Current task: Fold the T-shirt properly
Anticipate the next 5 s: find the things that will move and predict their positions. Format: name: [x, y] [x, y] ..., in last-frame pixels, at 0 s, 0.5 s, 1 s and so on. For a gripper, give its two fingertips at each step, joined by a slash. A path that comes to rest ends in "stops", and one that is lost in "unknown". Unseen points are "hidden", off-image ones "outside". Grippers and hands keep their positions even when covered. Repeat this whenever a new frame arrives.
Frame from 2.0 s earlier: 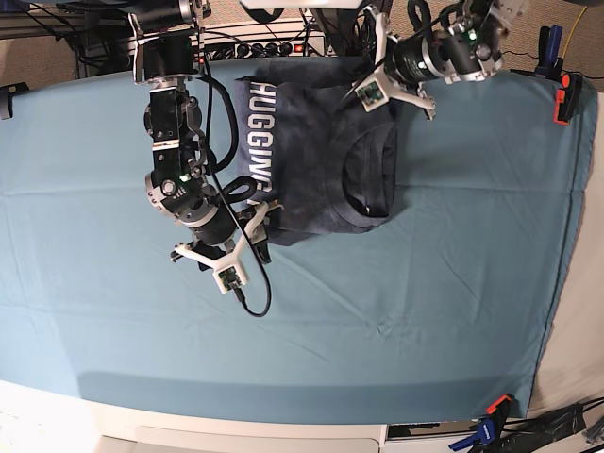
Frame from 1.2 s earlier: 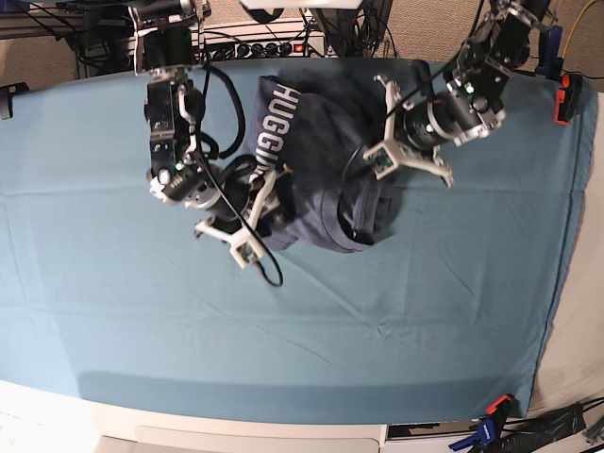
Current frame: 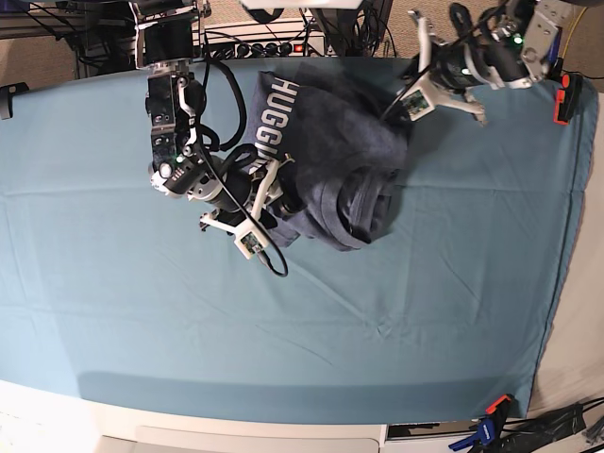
dark blue T-shirt with white lettering: [328, 157] [328, 157] [324, 159] [318, 172] [331, 159] [340, 151] [338, 151] [330, 151] [324, 143] stops
robot's left gripper: [407, 85]/[406, 84] [391, 99]/[390, 98] [374, 131]/[373, 131] [382, 207]/[381, 206] [418, 231]/[417, 230] [459, 161]/[458, 161] [398, 132]/[398, 131] [381, 162]/[380, 161] [358, 183]/[357, 183] [371, 187]/[370, 186] [414, 216]/[413, 216]
robot's right gripper: [291, 199]/[273, 213] [290, 200]/[273, 213] [289, 197]/[272, 211] [272, 172]/[256, 185] [288, 141]/[272, 154] [290, 136]/[275, 149] [290, 137]/[274, 150] [290, 134]/[275, 148] [292, 92]/[278, 108] [282, 105]/[266, 122] [277, 147]/[259, 164]

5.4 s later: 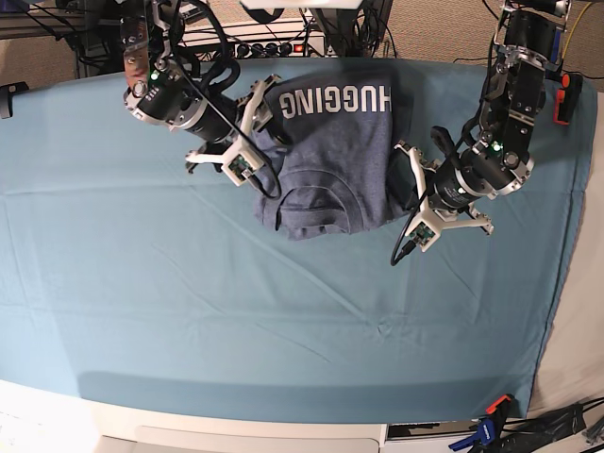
robot's left gripper: [414, 214]/[414, 214] [414, 214]/[413, 213] [414, 214]/[413, 213] [414, 214]/[413, 213] [414, 214]/[413, 213] [415, 216]/[414, 215] [496, 215]/[495, 215] [557, 112]/[557, 112] [533, 11]/[533, 11] outside outside
robot's right gripper: [283, 136]/[265, 153] [288, 174]/[288, 174] [285, 162]/[284, 162] [280, 157]/[280, 157] [256, 166]/[255, 166] [217, 200]/[216, 201] [125, 174]/[125, 174] [87, 95]/[87, 95] [109, 31]/[109, 31] outside outside

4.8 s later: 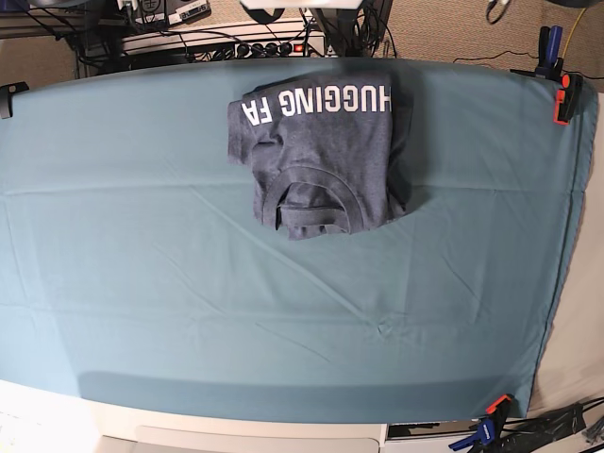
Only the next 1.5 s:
robot's left gripper: outside outside [383, 11]/[382, 11] [380, 16]/[380, 16]
robot's right gripper: outside outside [187, 18]/[187, 18] [190, 21]/[189, 21]

